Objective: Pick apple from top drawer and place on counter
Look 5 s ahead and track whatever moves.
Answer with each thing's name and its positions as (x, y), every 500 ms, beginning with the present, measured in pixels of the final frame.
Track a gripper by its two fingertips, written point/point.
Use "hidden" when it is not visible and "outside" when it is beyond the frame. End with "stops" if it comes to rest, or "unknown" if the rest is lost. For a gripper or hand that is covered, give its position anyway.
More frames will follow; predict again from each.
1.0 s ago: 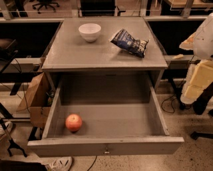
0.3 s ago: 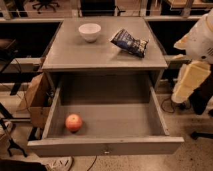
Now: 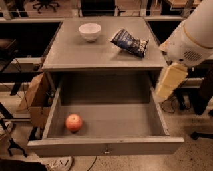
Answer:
robot gripper: (158, 99)/(160, 48) (133, 102)/(136, 56) (112, 114)/(116, 71) (94, 116)/(100, 75) (75, 118)/(84, 78) (73, 120)/(82, 80) (70, 126)/(78, 88) (67, 130)/(76, 93) (65, 131)/(76, 97) (66, 134)/(78, 101) (67, 133)/(77, 108)

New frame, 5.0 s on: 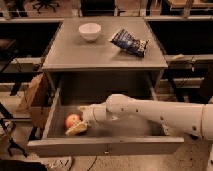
red apple: (74, 123) (73, 122) (75, 112) (78, 96) (81, 80) (81, 68) (81, 57) (82, 50) (85, 51) (87, 51) (89, 52)
robot gripper: (67, 133)/(77, 108) (66, 131)/(74, 112) (68, 120)/(74, 103) (71, 104)/(77, 87) (74, 89)/(80, 71) (74, 76)/(80, 60) (74, 64)/(81, 49) (75, 57)/(83, 43) (78, 57)/(86, 44) (78, 60)/(88, 43) (76, 65)/(91, 39)

